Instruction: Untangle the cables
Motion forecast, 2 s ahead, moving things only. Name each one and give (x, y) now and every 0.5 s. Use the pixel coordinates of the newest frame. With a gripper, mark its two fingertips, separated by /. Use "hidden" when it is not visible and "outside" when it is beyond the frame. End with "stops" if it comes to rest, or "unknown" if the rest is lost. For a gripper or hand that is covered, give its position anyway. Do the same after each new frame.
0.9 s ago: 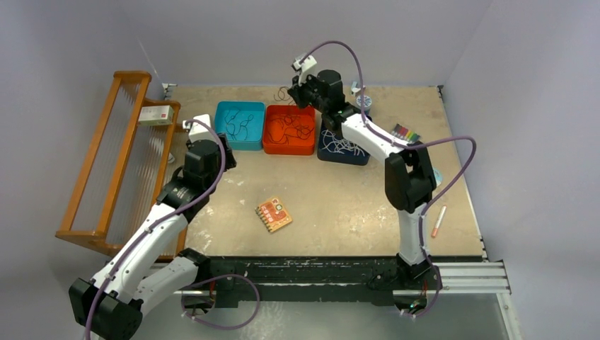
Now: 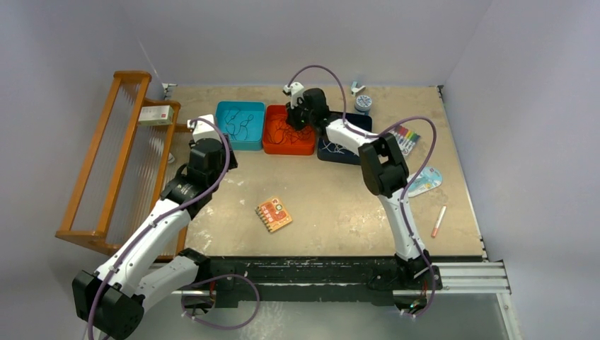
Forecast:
robot's left gripper: (215, 153)/(230, 151) (213, 153)/(229, 150) (207, 154)/(228, 147) (200, 154)/(222, 144) (191, 165)/(212, 153)
robot's right gripper: (287, 121)/(287, 121) (287, 127)/(291, 124) (288, 103)/(305, 91) (332, 128)/(360, 118) (376, 139)/(406, 142)

